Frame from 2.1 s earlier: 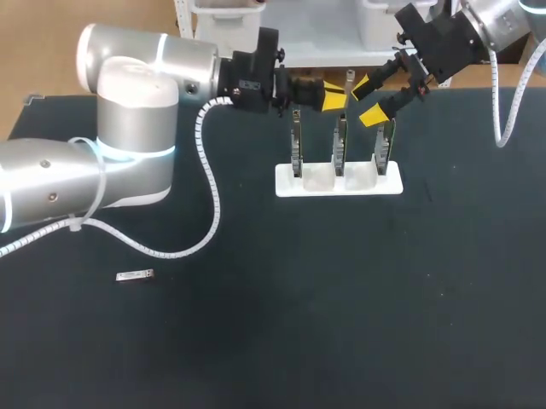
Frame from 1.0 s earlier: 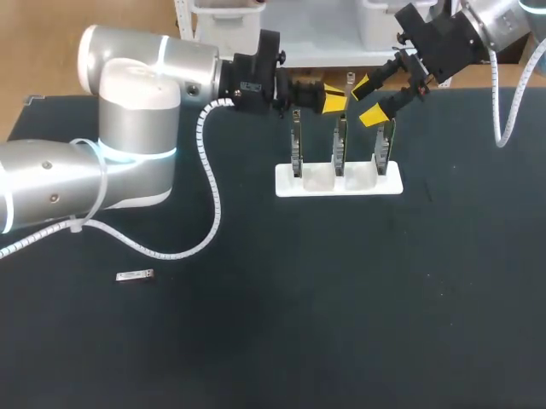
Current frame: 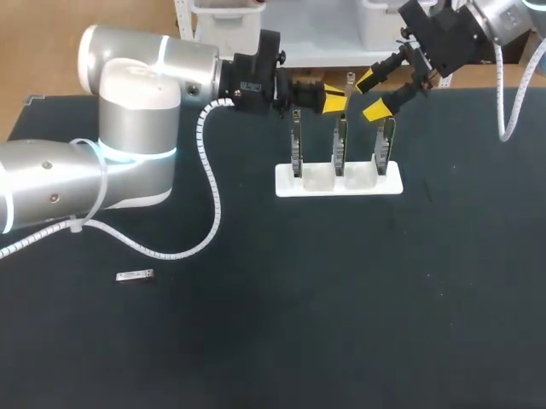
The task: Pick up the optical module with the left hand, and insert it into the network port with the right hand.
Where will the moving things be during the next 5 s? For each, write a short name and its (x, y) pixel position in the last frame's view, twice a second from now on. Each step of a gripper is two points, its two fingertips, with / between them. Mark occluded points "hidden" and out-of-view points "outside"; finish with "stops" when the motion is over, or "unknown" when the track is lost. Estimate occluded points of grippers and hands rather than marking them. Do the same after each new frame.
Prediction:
robot's left gripper: (343, 99)/(344, 102) (343, 99)/(344, 102) (343, 99)/(344, 102) (343, 99)/(344, 102) (343, 99)/(344, 102) (343, 99)/(344, 102) (343, 99)/(344, 102) (342, 98)/(343, 101) (342, 94)/(345, 106) (340, 81)/(345, 111) (325, 72)/(329, 107)
robot's right gripper: (367, 114)/(360, 89) (361, 100)/(355, 71) (353, 96)/(347, 66) (356, 95)/(350, 67) (354, 95)/(347, 67) (349, 94)/(343, 66) (348, 92)/(343, 71) (347, 84)/(346, 80) stops

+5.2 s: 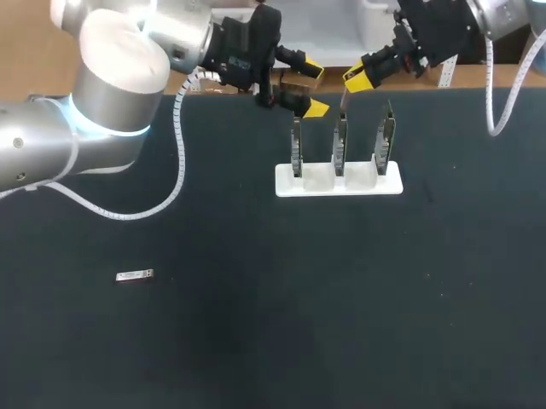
robot's left gripper: (320, 74)/(324, 109) (317, 82)/(322, 115) (318, 85)/(324, 116) (323, 80)/(326, 113) stops
robot's right gripper: (348, 85)/(347, 81) (348, 83)/(347, 79) (349, 83)/(348, 79) (350, 84)/(348, 80) (348, 85)/(347, 81) (349, 85)/(348, 81) (348, 85)/(347, 80) (347, 89)/(346, 84) (347, 85)/(346, 80) (346, 93)/(346, 88) (341, 96)/(340, 91)

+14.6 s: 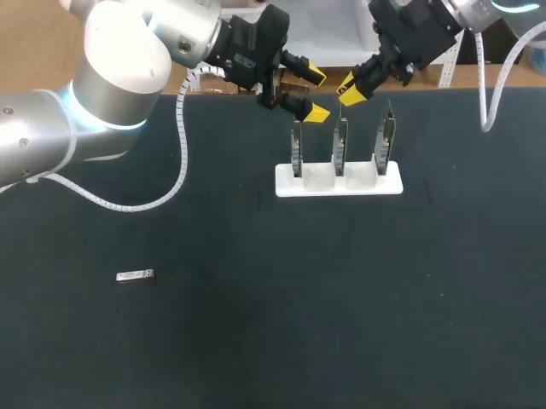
silver optical module: (341, 107) (342, 108) (342, 109) (342, 109) (342, 109) (342, 109) (342, 109) (342, 110) (342, 117) (341, 123) (342, 127)
robot's right gripper: (343, 100)/(342, 95) (343, 101)/(342, 97) (344, 105)/(341, 92) (357, 106)/(353, 77) (369, 104)/(367, 81) (364, 86)/(364, 85) (350, 80)/(350, 80) (341, 86)/(341, 85) (340, 93)/(340, 93) (340, 101)/(339, 101) (341, 106)/(341, 106)

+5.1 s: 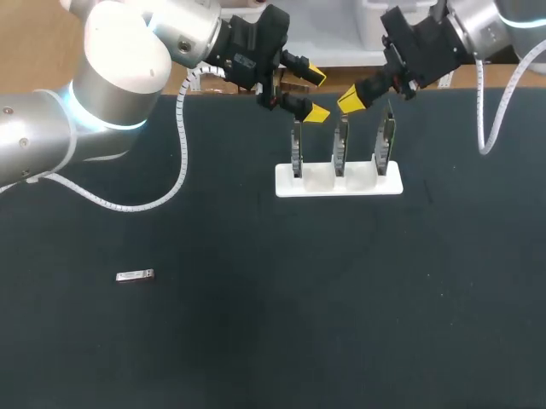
robot's right gripper: (342, 106)/(342, 106) (342, 107)/(342, 106) (341, 109)/(341, 108) (341, 109)/(341, 109) (343, 93)/(343, 92) (384, 90)/(383, 90) (412, 100)/(412, 100) (420, 99)/(420, 99) (420, 99)/(420, 99) (417, 100)/(417, 100) (415, 100)/(415, 100)

